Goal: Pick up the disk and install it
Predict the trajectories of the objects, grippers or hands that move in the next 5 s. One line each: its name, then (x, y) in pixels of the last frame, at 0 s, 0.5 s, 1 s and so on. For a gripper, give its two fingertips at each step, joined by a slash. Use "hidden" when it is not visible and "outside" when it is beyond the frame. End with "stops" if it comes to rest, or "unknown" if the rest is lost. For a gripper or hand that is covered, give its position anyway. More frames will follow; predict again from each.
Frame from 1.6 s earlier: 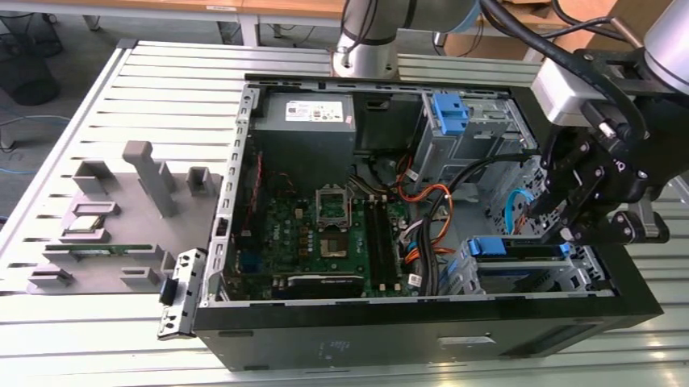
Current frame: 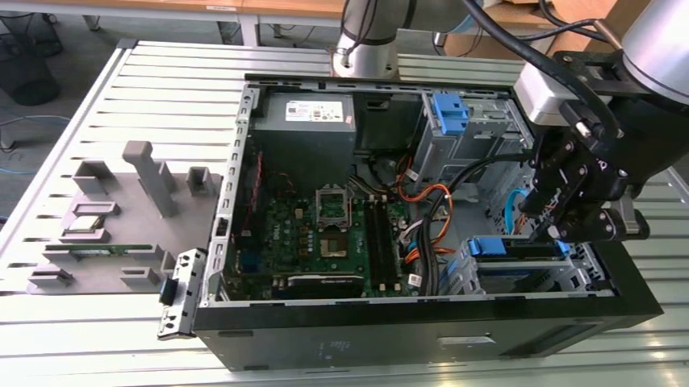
gripper: (531, 209)/(542, 236) (531, 209)/(541, 236) (530, 208)/(541, 235) (529, 207)/(540, 234) (530, 207)/(541, 234) (533, 203)/(544, 230) (533, 200)/(544, 227) (530, 195)/(541, 221) (530, 192)/(540, 219) (535, 192)/(546, 218) (539, 192)/(551, 218)

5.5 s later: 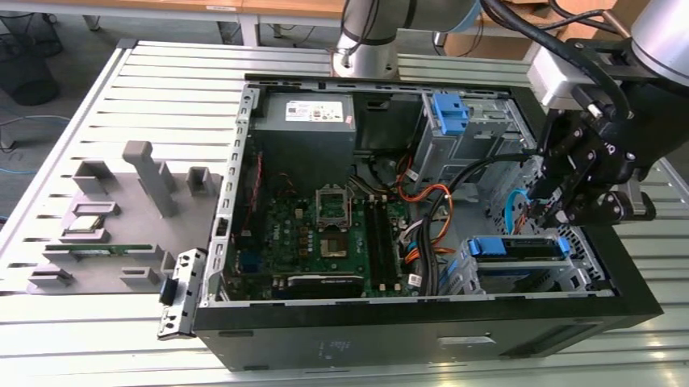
gripper: (539, 196)/(550, 221) (538, 197)/(549, 223) (536, 199)/(547, 225) (536, 199)/(547, 225) (536, 199)/(547, 225) (538, 205)/(544, 220) (540, 210)/(542, 215) (540, 210)/(542, 215) (540, 211)/(542, 216) (538, 213)/(540, 218) (533, 216)/(536, 221)

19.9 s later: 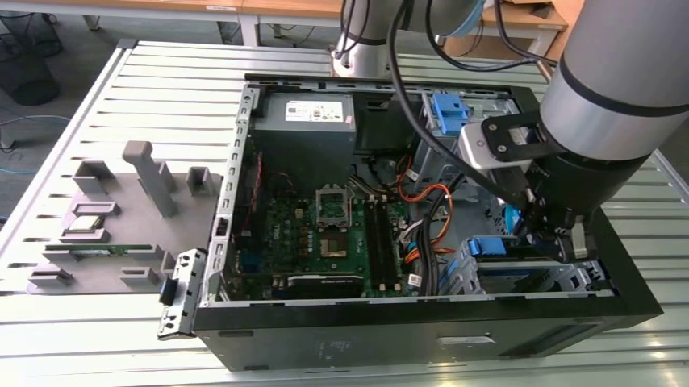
gripper: (526, 234)/(528, 239) (526, 235)/(528, 240) (525, 235)/(527, 240) (525, 235)/(527, 241) (524, 233)/(529, 244) (526, 230)/(531, 241) (530, 225)/(535, 237) (535, 219)/(540, 230) (541, 213)/(546, 224) stops

